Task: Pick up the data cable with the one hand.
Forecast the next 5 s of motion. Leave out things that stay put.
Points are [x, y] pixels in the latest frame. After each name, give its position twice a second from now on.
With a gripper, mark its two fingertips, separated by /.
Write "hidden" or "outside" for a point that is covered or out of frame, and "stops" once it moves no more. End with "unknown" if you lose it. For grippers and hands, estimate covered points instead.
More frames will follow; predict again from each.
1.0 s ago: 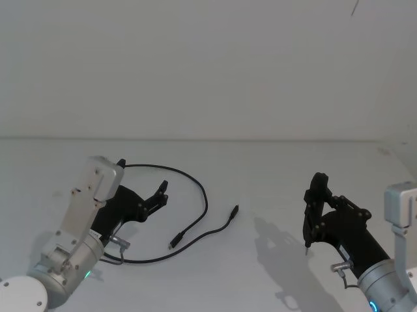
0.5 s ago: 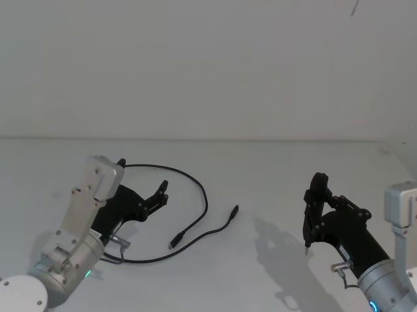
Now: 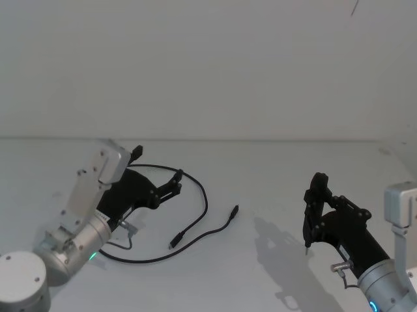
robot's left gripper: [144, 145]/[183, 170] [172, 153]/[207, 179] [188, 177]/[219, 204] [199, 203]/[226, 232] [184, 197]/[212, 228] [182, 203]/[209, 233] [188, 217]/[215, 247] [187, 223]/[213, 252] [187, 223]/[212, 252] [189, 224]/[213, 253] [199, 227]/[214, 247]

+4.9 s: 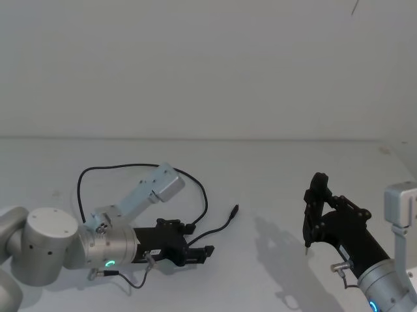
black data cable: [155, 213] [156, 212] [158, 208] [163, 204] [167, 203] stops
black electric screwdriver: [314, 209] [314, 209] [314, 209] [314, 209] [314, 209] [313, 202] [307, 173] [299, 155] [291, 138] [284, 127] [278, 127]
robot's left gripper: [196, 226]/[214, 249] [206, 232]/[212, 240] [211, 212]/[213, 214] [217, 192]/[219, 194] [218, 190]/[220, 192] [215, 195]/[217, 197] [215, 197]/[217, 199] stops
robot's right gripper: [309, 190]/[322, 187] [309, 190]/[322, 187] [309, 190]/[322, 187] [309, 190]/[322, 187] [309, 190]/[322, 187] [309, 187]/[322, 184] [305, 148]/[318, 146] [293, 119]/[306, 118] [289, 110]/[302, 110] [284, 109]/[297, 109] [279, 108]/[292, 108]

